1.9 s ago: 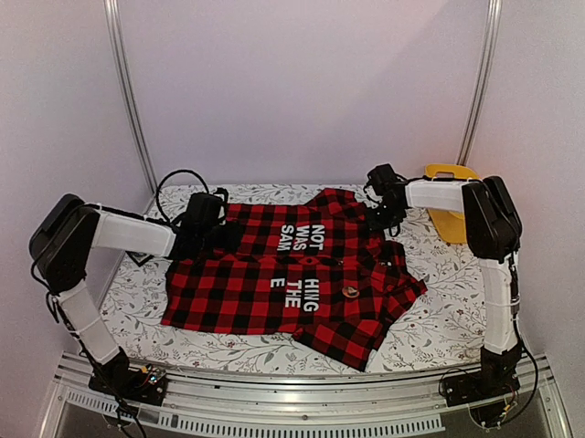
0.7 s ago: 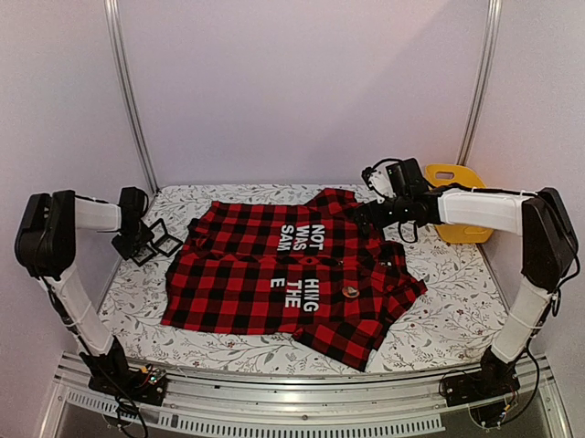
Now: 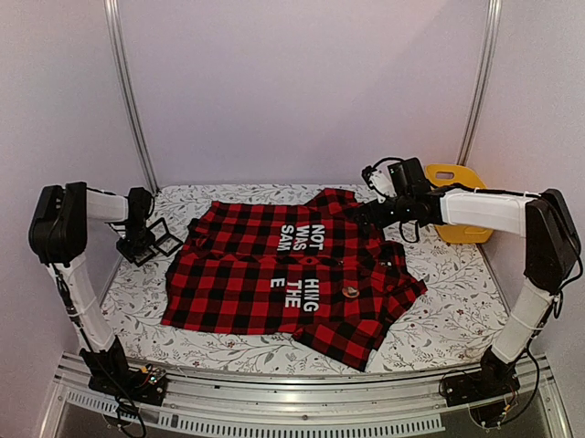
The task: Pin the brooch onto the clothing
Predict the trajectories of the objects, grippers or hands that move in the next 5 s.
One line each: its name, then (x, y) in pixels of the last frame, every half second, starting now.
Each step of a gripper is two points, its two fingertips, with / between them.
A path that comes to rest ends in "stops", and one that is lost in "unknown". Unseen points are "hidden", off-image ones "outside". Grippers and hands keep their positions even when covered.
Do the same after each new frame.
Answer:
round blue brooch with white back: hidden hidden hidden hidden hidden hidden hidden (258, 168) (316, 203) (339, 215) (340, 215)
robot's left gripper: (130, 260)/(142, 248) (132, 258)/(143, 248) (136, 255)/(143, 249) (138, 251)/(140, 249) (140, 247)/(140, 247) (141, 247)/(141, 247) (145, 225)/(145, 225) (236, 172)/(236, 172) (322, 211)/(322, 211) (333, 221)/(333, 221) (333, 222)/(333, 222)
robot's right gripper: (355, 218)/(382, 206) (355, 219)/(382, 206) (355, 219)/(382, 206) (355, 219)/(382, 206) (355, 219)/(382, 206) (355, 219)/(382, 206) (357, 218)/(384, 207) (367, 174)/(391, 171) (356, 175)/(370, 176) (351, 193)/(355, 196) (344, 207)/(345, 210)

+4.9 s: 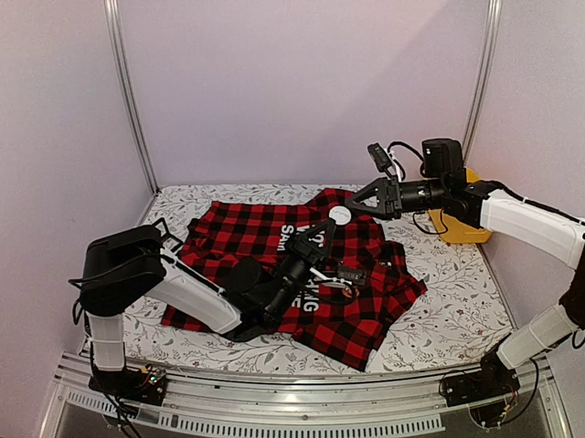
round blue brooch with white back: (340, 215) (340, 214) (339, 213) (353, 185) (362, 164) (365, 152) (363, 151) (358, 162) (340, 193) (320, 221) (316, 229)
robot's left gripper: (333, 222)/(333, 222) (334, 220)/(334, 220) (334, 217)/(334, 221) (317, 201)/(330, 228) (302, 152)/(318, 175) (344, 164)/(347, 179) (353, 156)/(355, 166) (355, 158)/(355, 158) (332, 187)/(332, 187) (313, 219)/(313, 219) (311, 228)/(311, 228)
robot's right gripper: (346, 204)/(348, 207) (342, 206)/(342, 206) (342, 206)/(342, 206) (355, 182)/(355, 182) (369, 155)/(369, 155) (377, 142)/(377, 142) (370, 147)/(370, 147) (367, 151)/(367, 150) (376, 200)/(384, 171) (350, 236)/(347, 215) (332, 230)/(330, 221)

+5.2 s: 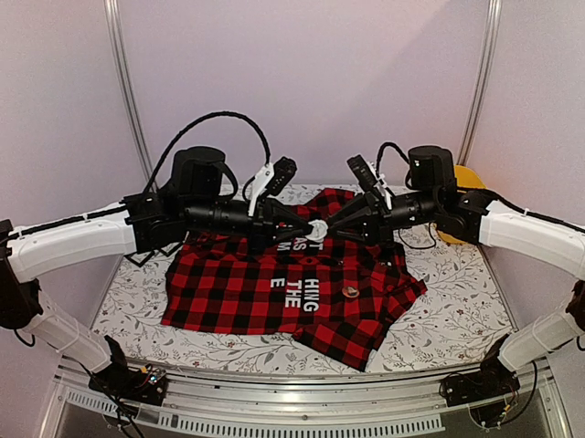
robot's right gripper: (328, 233)/(327, 225) (323, 233)/(322, 229) (323, 234)/(323, 234) (326, 231)/(326, 231) (329, 238)/(326, 228) (326, 233)/(324, 227) (325, 230)/(324, 228) (323, 230)/(323, 226) (340, 236)/(337, 217) (323, 232)/(323, 222) (321, 225)/(321, 225)

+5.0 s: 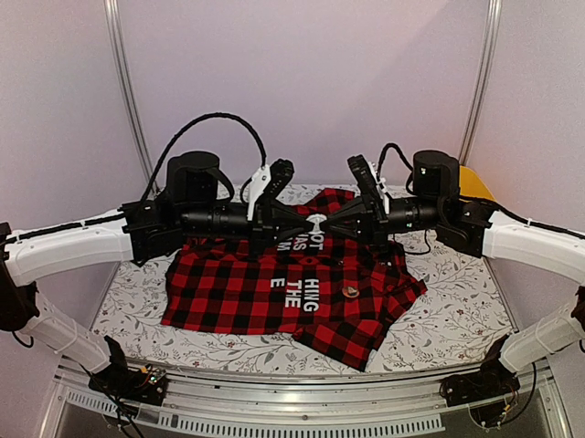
round blue brooch with white back: (316, 224) (325, 221) (345, 266) (357, 271) (353, 266) (347, 263) (345, 261) (342, 260) (340, 263) (333, 274) (329, 282)
robot's left gripper: (313, 227)/(313, 227) (291, 201)/(303, 228) (236, 264)/(257, 269) (206, 277)/(227, 273) (310, 276)/(320, 301) (311, 298)/(315, 316) (299, 275)/(305, 292) (306, 288)/(310, 303) (310, 303)/(310, 307) (314, 295)/(314, 295) (315, 299)/(315, 299)
robot's right gripper: (321, 225)/(321, 225) (331, 224)/(331, 224) (348, 265)/(348, 265) (359, 273)/(359, 273) (356, 268)/(356, 268) (351, 265)/(351, 265) (348, 263)/(348, 263) (346, 261)/(346, 261) (345, 259)/(345, 259) (335, 264)/(335, 264) (330, 284)/(330, 284)

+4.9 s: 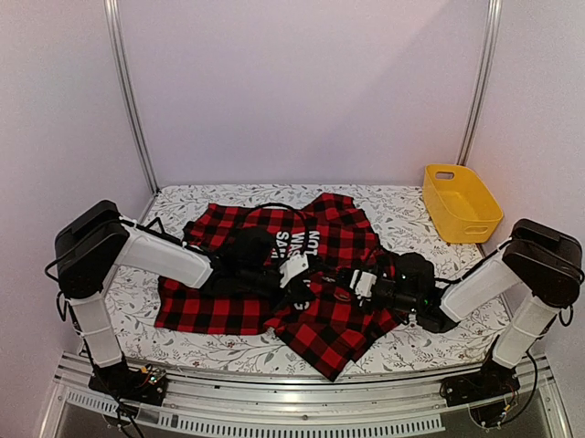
round blue brooch with white back: (330, 279) (325, 289) (323, 294) (322, 296) (320, 297) (320, 296) (319, 298) (320, 300) (320, 301) (323, 298) (324, 295)
robot's right gripper: (333, 282)/(333, 282) (329, 289)/(329, 289) (327, 296)/(327, 296) (324, 298)/(324, 298) (322, 302)/(322, 302) (324, 298)/(324, 298) (322, 304)/(322, 304) (323, 305)/(323, 305) (323, 305)/(323, 305) (324, 311)/(324, 293) (321, 310)/(321, 296)

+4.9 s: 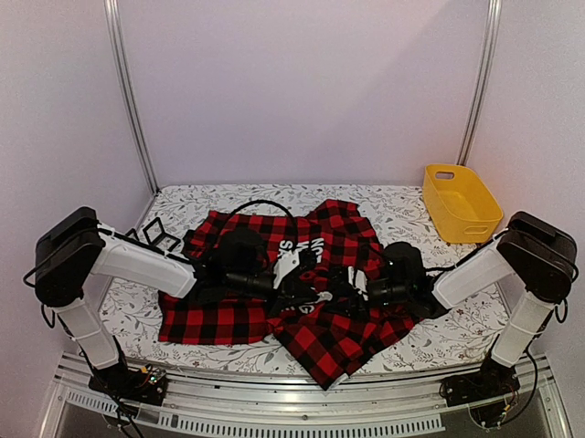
round blue brooch with white back: (324, 296) (324, 294) (323, 291) (322, 287) (322, 283) (322, 283) (322, 286) (321, 298) (321, 308) (321, 309) (321, 299)
red and black plaid shirt: (286, 284) (286, 284) (286, 283) (287, 282) (287, 282) (287, 282) (287, 283) (287, 285) (287, 285) (287, 284) (285, 271)
robot's left gripper: (317, 297)/(317, 297) (316, 295)/(316, 295) (316, 295)/(316, 295) (316, 290)/(316, 290) (315, 287)/(315, 287) (316, 286)/(316, 286) (315, 288)/(315, 288) (317, 297)/(318, 311) (313, 313)/(312, 331) (231, 266)/(246, 266) (221, 237)/(235, 233)
robot's right gripper: (321, 310)/(321, 296) (321, 310)/(321, 294) (320, 302)/(321, 289) (319, 292)/(320, 285) (320, 287)/(320, 285) (322, 286)/(322, 284) (324, 291)/(326, 282) (339, 273)/(343, 258) (352, 246)/(363, 237) (364, 265)/(374, 260) (377, 232)/(386, 229)

